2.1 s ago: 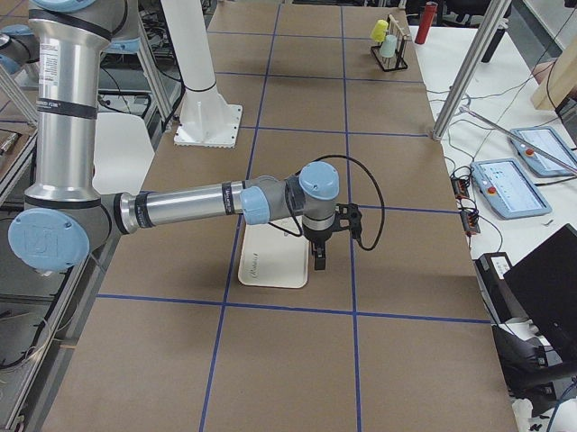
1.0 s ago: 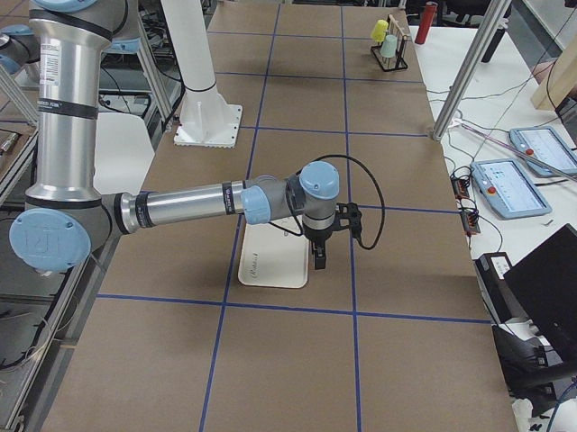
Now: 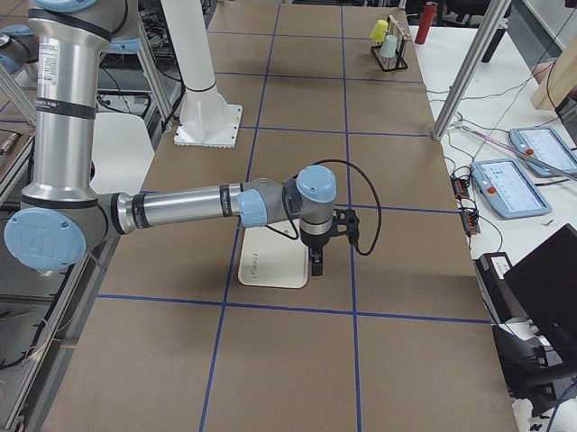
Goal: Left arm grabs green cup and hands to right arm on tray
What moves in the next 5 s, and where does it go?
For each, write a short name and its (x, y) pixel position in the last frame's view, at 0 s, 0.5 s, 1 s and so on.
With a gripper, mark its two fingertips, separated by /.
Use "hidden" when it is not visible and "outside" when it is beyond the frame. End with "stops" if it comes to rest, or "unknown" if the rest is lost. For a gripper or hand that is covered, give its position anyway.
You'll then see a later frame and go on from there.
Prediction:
robot's left gripper: outside outside/(323, 2) (344, 5)/(345, 12) (362, 21)/(365, 29) (371, 32)/(374, 42) (373, 37)/(376, 47) (378, 39)/(381, 49) (382, 40)/(385, 50) stops

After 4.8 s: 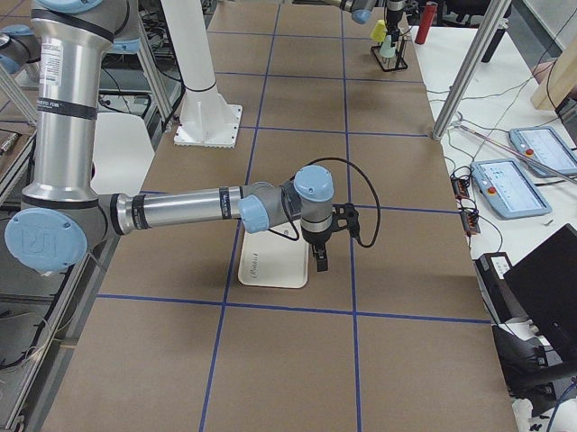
pale green cup: (389, 46) (389, 46) (391, 38) (390, 29) (383, 17) (370, 20) (352, 31) (342, 35) (335, 36) (328, 38) (321, 31)
robot's left gripper: (387, 40)/(390, 49) (386, 40)/(389, 50) (387, 40)/(390, 48) (390, 22)/(395, 28) (384, 9)/(390, 14) (364, 15)/(372, 17) (345, 30)/(354, 30) (341, 46)/(352, 43) (338, 43)/(350, 35) (323, 40)/(336, 29) (313, 32)/(326, 21)
robot's right gripper: (315, 241)/(321, 268) (315, 240)/(321, 267) (315, 239)/(321, 266) (317, 237)/(323, 264) (319, 234)/(325, 261) (330, 215)/(335, 242) (347, 171)/(348, 197) (349, 141)/(346, 168) (343, 109)/(338, 136) (329, 77)/(326, 105) (314, 50)/(314, 78)

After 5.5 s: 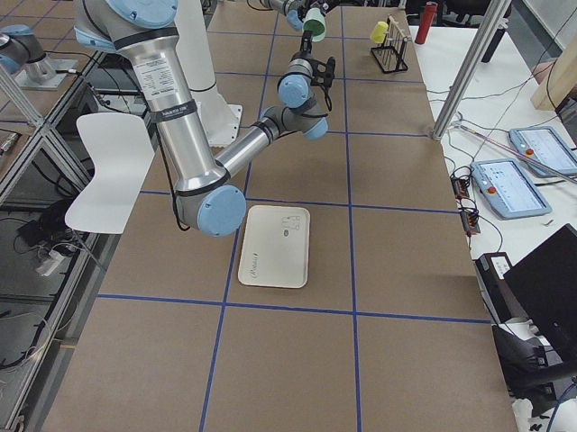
pale green cup: (314, 24) (311, 26) (308, 27) (306, 28) (305, 29) (304, 31) (301, 33) (301, 42) (306, 60) (314, 88) (325, 125)
robot's left gripper: (309, 27)/(323, 17) (304, 24)/(319, 14) (300, 28)/(316, 18) (299, 29)/(315, 19) (299, 31)/(315, 21) (298, 34)/(314, 24) (296, 35)/(313, 25) (293, 34)/(315, 20) (300, 39)/(319, 24) (320, 36)/(334, 23) (333, 33)/(345, 23)
robot's right gripper: (309, 38)/(306, 63) (308, 35)/(305, 58) (304, 33)/(301, 55) (300, 36)/(299, 48) (299, 37)/(298, 47) (300, 37)/(298, 46) (299, 41)/(299, 42) (299, 44)/(299, 45) (303, 61)/(303, 62) (311, 100)/(311, 101) (330, 131)/(330, 132)

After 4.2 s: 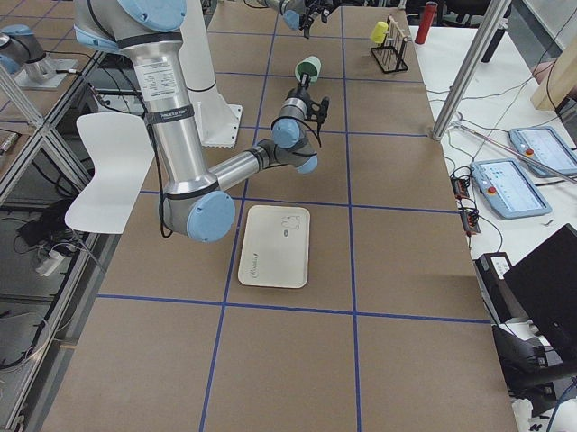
pale green cup: (308, 69) (319, 107) (331, 144) (327, 172) (320, 199) (310, 219) (292, 229) (281, 235) stops
robot's left gripper: (309, 39)/(325, 24) (328, 34)/(341, 23) (338, 31)/(349, 22) (343, 27)/(355, 21) (347, 25)/(358, 20) stops
robot's right gripper: (307, 79)/(307, 80) (318, 116)/(318, 117) (334, 153)/(334, 154) (333, 196)/(333, 198) (328, 224)/(328, 225) (303, 230)/(303, 231) (286, 240)/(286, 241) (279, 241)/(279, 242) (278, 242)/(278, 243) (278, 238)/(277, 248) (290, 217)/(289, 242)

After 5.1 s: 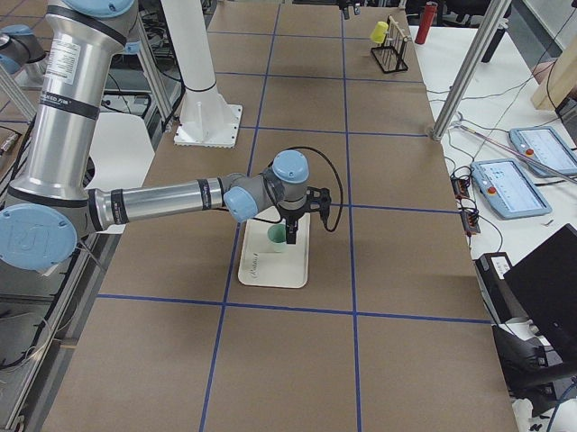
robot's left gripper: (347, 22)/(356, 17) (343, 12)/(346, 13) outside/(336, 2) outside outside stops
robot's right gripper: (293, 215)/(292, 241) (308, 218)/(307, 245) (311, 227)/(312, 255) (317, 227)/(321, 255) (321, 227)/(324, 254) (324, 229)/(327, 256) (322, 238)/(325, 265) (319, 251)/(321, 280) (314, 258)/(314, 288) (314, 259)/(315, 289) (319, 255)/(320, 285)

